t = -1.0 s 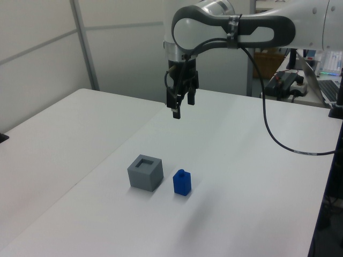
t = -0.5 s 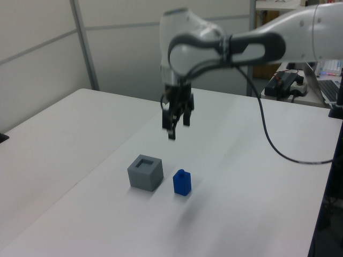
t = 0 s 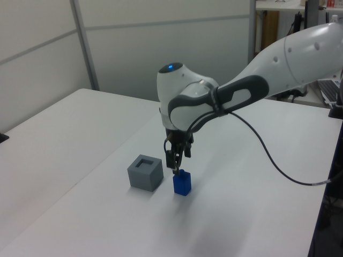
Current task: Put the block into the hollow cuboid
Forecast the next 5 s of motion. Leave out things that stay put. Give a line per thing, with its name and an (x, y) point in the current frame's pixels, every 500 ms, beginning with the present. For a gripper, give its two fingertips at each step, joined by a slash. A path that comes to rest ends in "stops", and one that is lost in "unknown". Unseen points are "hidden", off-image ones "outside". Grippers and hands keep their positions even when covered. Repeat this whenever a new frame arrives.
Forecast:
blue block: (182, 183) (182, 183) (181, 181) (167, 152) (145, 140) (142, 148) (143, 156) (142, 157) (143, 158) (148, 160) (147, 161)
gripper: (188, 158)/(177, 174) (190, 169)/(179, 185) (187, 175)/(181, 183) (173, 145)/(166, 153) (153, 134)/(146, 142) (149, 142)/(142, 150) (150, 149)/(143, 157) (149, 150)/(141, 158) (150, 151)/(142, 159) (156, 151)/(147, 160) (162, 133)/(146, 146)

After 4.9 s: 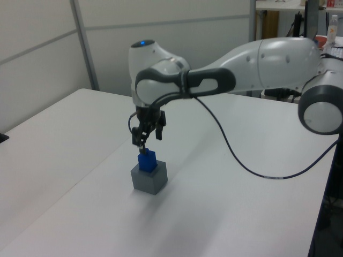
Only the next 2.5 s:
gripper: (159, 140)/(144, 153) (179, 112)/(163, 124) (189, 112)/(173, 125) stops

